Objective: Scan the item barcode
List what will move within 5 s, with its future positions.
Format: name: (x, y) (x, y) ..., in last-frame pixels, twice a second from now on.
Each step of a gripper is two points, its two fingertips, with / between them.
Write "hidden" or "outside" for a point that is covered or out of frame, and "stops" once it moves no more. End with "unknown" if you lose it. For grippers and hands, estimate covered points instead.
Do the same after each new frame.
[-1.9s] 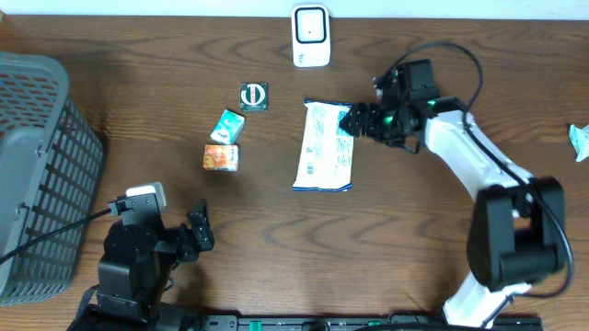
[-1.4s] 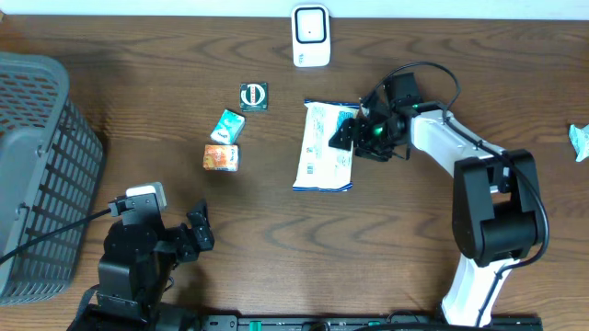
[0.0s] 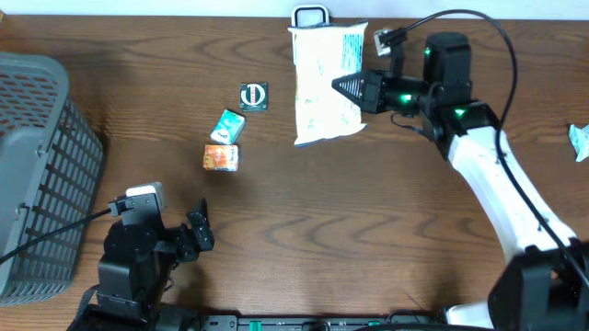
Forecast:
white and yellow snack bag: (329, 83) (326, 82) (326, 84) (326, 85) (325, 90) (343, 104) (361, 117) (382, 123) (369, 138) (363, 152) (363, 158)
robot's right gripper: (335, 82)/(335, 82) (331, 83)/(331, 83) (331, 85)/(331, 85) (331, 86)/(331, 86) (331, 90)/(331, 90) (331, 91)/(331, 91) (352, 117)/(352, 117) (387, 125)/(387, 125) (394, 139)/(394, 139) (308, 162)/(335, 146) (347, 120)/(386, 111)

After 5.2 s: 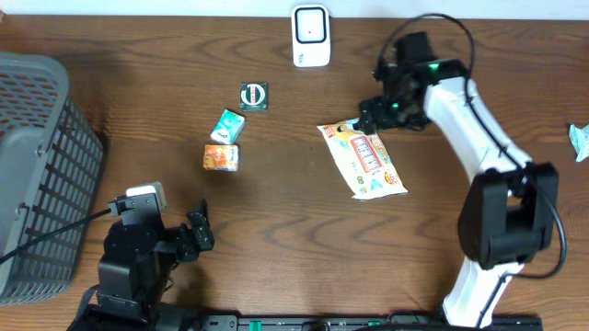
white and yellow snack bag: (364, 159) (354, 165) (345, 170) (340, 174) (340, 174) (346, 169) (354, 163) (354, 163) (351, 162) (346, 162) (341, 150)
robot's right gripper: (361, 128)/(396, 123) (354, 149)/(372, 154) (353, 163)/(353, 163) (377, 133)/(377, 133) (331, 160)/(331, 160) (328, 171)/(328, 171) (343, 137)/(344, 137) (353, 146)/(395, 146) (346, 161)/(384, 164) (348, 162)/(360, 164) (347, 155)/(347, 155)

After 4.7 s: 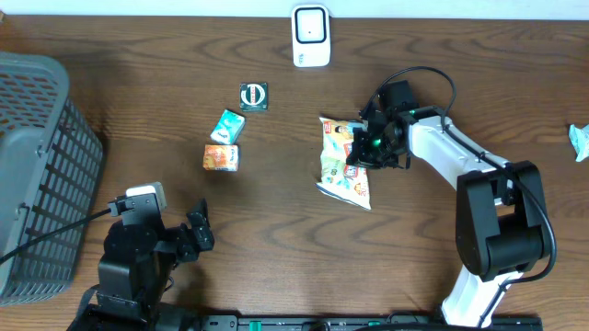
white and yellow snack bag: (345, 162) (339, 142) (342, 104) (320, 49) (310, 17) (319, 19) (359, 29) (445, 50) (531, 71) (557, 93) (564, 106)
robot's right gripper: (350, 162)/(350, 162) (344, 138)/(344, 138) (345, 102)/(345, 102) (317, 21)/(317, 21) (313, 12)/(313, 12) (327, 9)/(327, 9) (331, 6)/(331, 6) (408, 11)/(408, 11) (552, 62)/(552, 62) (586, 67)/outside (530, 50)/(552, 75)

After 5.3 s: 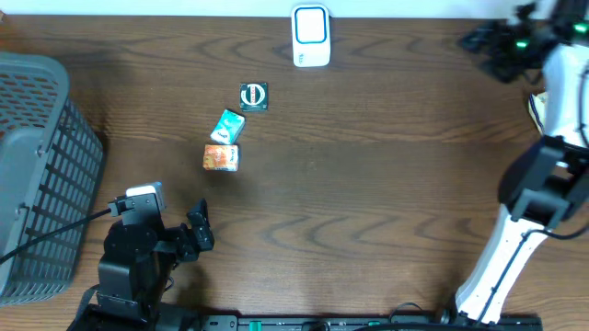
small orange packet: (221, 157) (221, 157) (221, 157) (225, 160) (239, 175) (241, 181) (238, 184) stops
robot's right gripper: (450, 42)/(471, 63) (295, 80)/(323, 78) (225, 143)/(241, 134) (216, 160)/(231, 150) (238, 180)/(254, 171) (239, 167)/(252, 153) (245, 188)/(251, 180) (245, 180)/(255, 174) (236, 176)/(247, 169) (239, 187)/(247, 182) (239, 188)/(247, 185)

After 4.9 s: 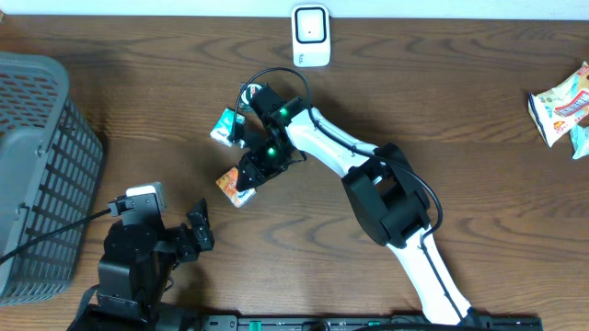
small orange packet: (236, 187) (237, 187) (246, 170) (286, 125) (330, 102) (362, 91) (362, 92) (359, 95) (357, 97) (355, 100) (351, 110)
robot's right gripper: (239, 189)/(247, 185) (243, 188)/(246, 186) (244, 182)/(244, 182) (301, 119)/(301, 119) (341, 104)/(341, 104) (369, 95)/(369, 95) (366, 96)/(366, 96) (366, 100)/(366, 100) (365, 102)/(365, 102) (362, 103)/(362, 103) (357, 114)/(357, 114)

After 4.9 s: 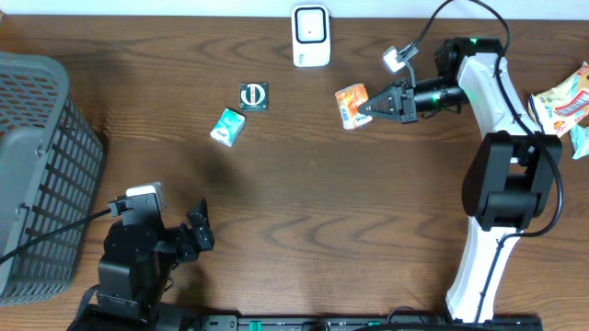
small orange packet: (353, 106) (340, 125) (326, 63) hidden hidden hidden hidden hidden hidden hidden (566, 149)
robot's right gripper: (359, 110)/(359, 110) (348, 125)/(348, 125) (333, 62)/(333, 62) (315, 9)/(315, 9) (320, 22)/(320, 22) (335, 22)/(335, 22) (318, 24)/(318, 24) (351, 20)/(351, 20) (520, 55)/(520, 55) outside (582, 151)/(582, 151)

